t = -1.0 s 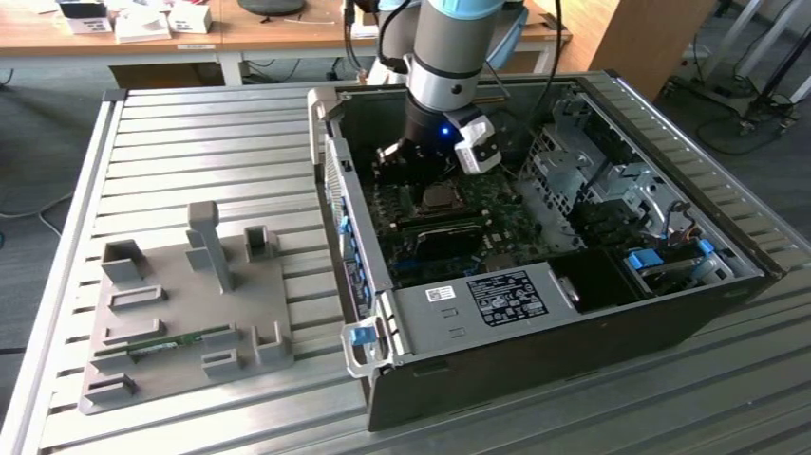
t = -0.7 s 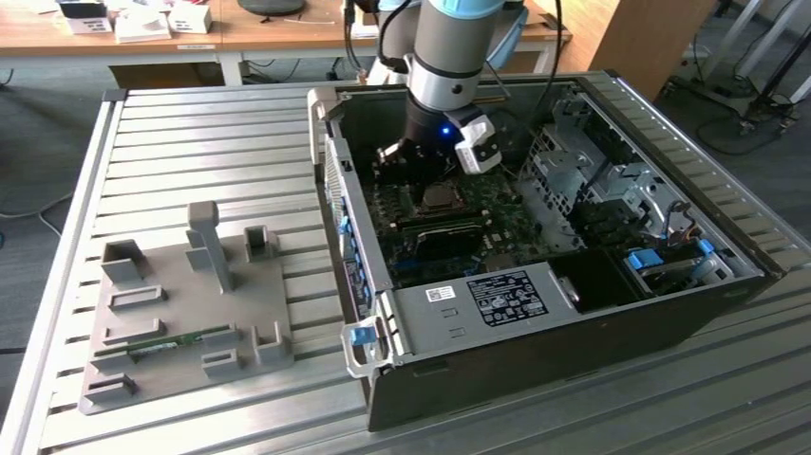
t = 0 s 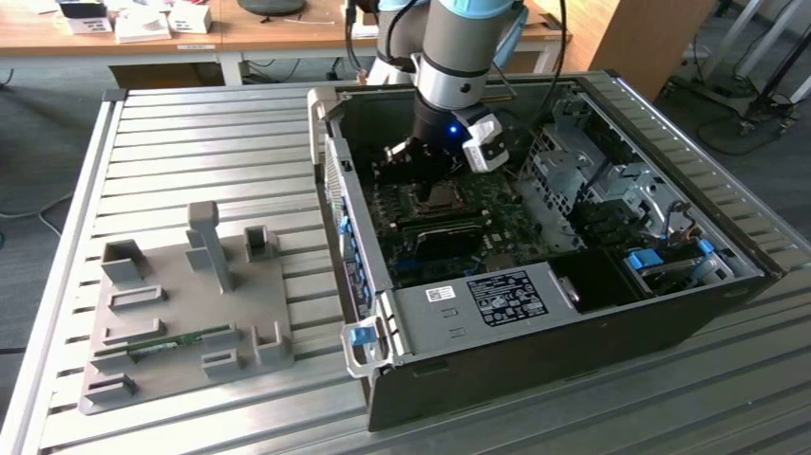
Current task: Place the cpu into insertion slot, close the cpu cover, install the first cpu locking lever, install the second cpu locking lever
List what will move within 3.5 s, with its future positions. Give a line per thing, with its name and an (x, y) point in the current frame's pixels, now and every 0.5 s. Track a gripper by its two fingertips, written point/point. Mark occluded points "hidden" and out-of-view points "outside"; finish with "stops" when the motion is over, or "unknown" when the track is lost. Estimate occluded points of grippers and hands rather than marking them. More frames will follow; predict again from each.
black robot gripper: (421, 202)/(426, 202) (430, 199)/(435, 199) (436, 196)/(442, 196) (438, 193)/(443, 193) (439, 190)/(444, 190) stops

